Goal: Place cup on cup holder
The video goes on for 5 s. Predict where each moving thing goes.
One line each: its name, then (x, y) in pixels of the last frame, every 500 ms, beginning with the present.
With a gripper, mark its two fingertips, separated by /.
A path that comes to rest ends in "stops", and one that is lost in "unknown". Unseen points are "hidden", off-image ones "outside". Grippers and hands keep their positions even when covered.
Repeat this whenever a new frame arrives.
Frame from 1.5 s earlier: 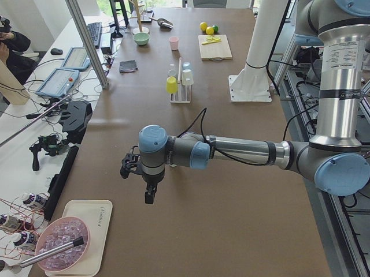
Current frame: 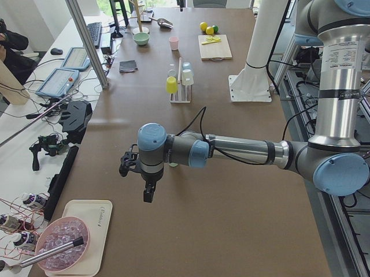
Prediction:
robot's left gripper: (150, 199)/(155, 179) (150, 200)/(155, 180) (151, 202)/(155, 181) (150, 200)/(155, 180) (150, 200)/(155, 180) (148, 197)/(153, 177) (133, 185)/(140, 167) (135, 174)/(142, 158) (142, 164)/(148, 149) (149, 161)/(155, 147) (155, 164)/(160, 150)
robot's right gripper: (182, 12)/(179, 7) (179, 16)/(175, 10) (179, 23)/(173, 17) (173, 28)/(166, 22) (172, 36)/(164, 31) (173, 41)/(165, 37) (177, 44)/(167, 42) (178, 47)/(168, 45) stops

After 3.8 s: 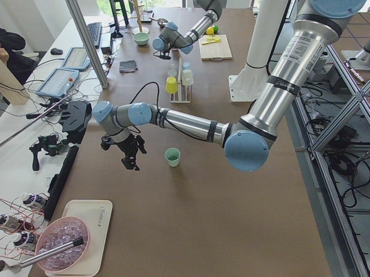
robot's left gripper: (139, 168)/(146, 153) (146, 162)/(152, 147) (153, 163)/(159, 149) (154, 163)/(160, 149) (153, 162)/(158, 148) (157, 163)/(162, 149) (163, 163)/(168, 149) (165, 167)/(171, 153) (166, 167)/(172, 153) (167, 167)/(174, 154) (169, 169)/(176, 156)

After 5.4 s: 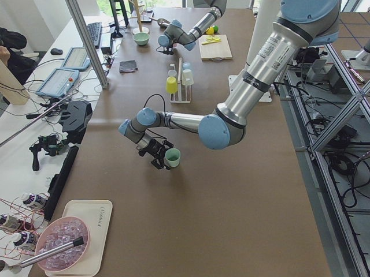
green cup: (173, 158) (173, 157) (173, 157) (171, 152) (168, 147) (164, 141) (163, 139) (162, 137) (161, 131) (161, 116) (161, 101)
pink cup: (174, 43) (172, 38) (170, 32) (167, 32) (165, 32) (163, 34) (161, 34) (159, 35) (157, 35) (155, 33) (153, 32)
robot's left gripper: (170, 169)/(177, 156) (171, 168)/(178, 155) (173, 167)/(179, 155) (175, 165)/(179, 155) (171, 158)/(177, 148) (163, 152)/(169, 142) (160, 146)/(166, 136) (158, 145)/(164, 136) (151, 141)/(158, 133) (150, 124)/(157, 116) (150, 101)/(158, 94)
robot's right gripper: (178, 41)/(170, 40) (177, 38)/(169, 36) (175, 32)/(167, 31) (173, 29)/(165, 28) (170, 31)/(162, 31) (168, 36)/(159, 36) (166, 39)/(158, 39) (163, 40)/(154, 40) (162, 41)/(153, 40) (161, 40)/(152, 39) (158, 38)/(149, 36)

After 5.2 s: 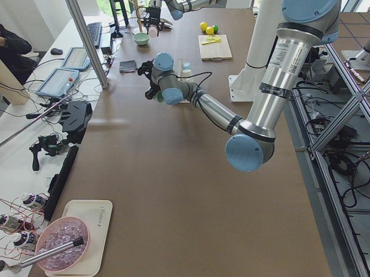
green cup: (161, 96) (166, 77) (173, 59) (182, 57) (184, 59) (184, 63) (185, 66) (185, 65) (186, 65) stops
pink cup: (153, 31) (150, 27) (148, 24) (148, 23) (153, 28) (159, 34) (164, 41) (164, 47) (165, 53) stops
robot's left gripper: (150, 95)/(158, 88) (154, 76)/(163, 69) (167, 63)/(175, 56) (177, 58)/(185, 53) (179, 67)/(187, 61) (178, 66)/(185, 61) (177, 67)/(185, 62) (177, 66)/(184, 61) (178, 67)/(186, 62) (181, 69)/(188, 64) (181, 71)/(189, 66)
robot's right gripper: (157, 37)/(148, 34) (153, 32)/(144, 29) (151, 30)/(143, 26) (151, 29)/(142, 25) (156, 33)/(148, 30) (164, 39)/(155, 36) (166, 44)/(157, 43) (166, 53)/(158, 51) (167, 58)/(158, 56) stops

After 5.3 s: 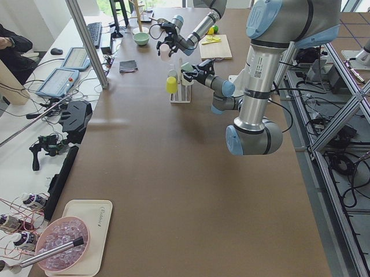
green cup: (187, 69) (187, 69) (187, 70) (187, 70) (186, 71) (187, 74) (188, 82) (189, 85) stops
pink cup: (165, 52) (168, 53) (170, 54) (171, 56) (171, 59) (171, 60) (171, 60) (171, 62) (171, 65) (172, 68) (172, 69)
robot's left gripper: (181, 71)/(188, 66) (181, 70)/(188, 65) (181, 71)/(188, 67) (180, 72)/(187, 67) (180, 72)/(187, 68) (180, 75)/(187, 70) (179, 76)/(188, 70) (178, 75)/(187, 68) (174, 67)/(184, 60) (165, 60)/(176, 56) (144, 66)/(156, 64)
robot's right gripper: (168, 57)/(159, 56) (173, 57)/(163, 56) (175, 57)/(165, 57) (175, 60)/(164, 59) (175, 63)/(165, 63) (176, 65)/(165, 65) (175, 65)/(165, 65) (175, 65)/(165, 65) (176, 64)/(163, 64) (174, 63)/(161, 63) (166, 62)/(154, 61)

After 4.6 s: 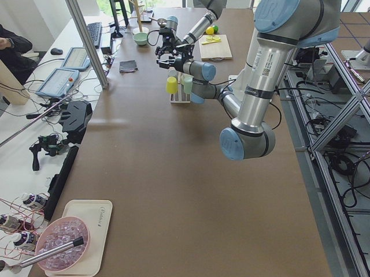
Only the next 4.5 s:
robot's left gripper: (159, 61)/(170, 58) (141, 71)/(153, 69) (133, 107)/(145, 104) (126, 142)/(139, 136) (136, 178)/(146, 163) (151, 207)/(156, 187) (156, 214)/(159, 193) (150, 204)/(153, 184) (154, 200)/(157, 180) (152, 199)/(155, 179)
robot's right gripper: (172, 62)/(159, 62) (165, 61)/(153, 61) (158, 61)/(149, 59) (157, 57)/(151, 53) (162, 49)/(158, 43) (172, 40)/(169, 33) (180, 28)/(178, 23) (188, 16)/(187, 11) (190, 11)/(191, 5) (192, 9)/(192, 4)

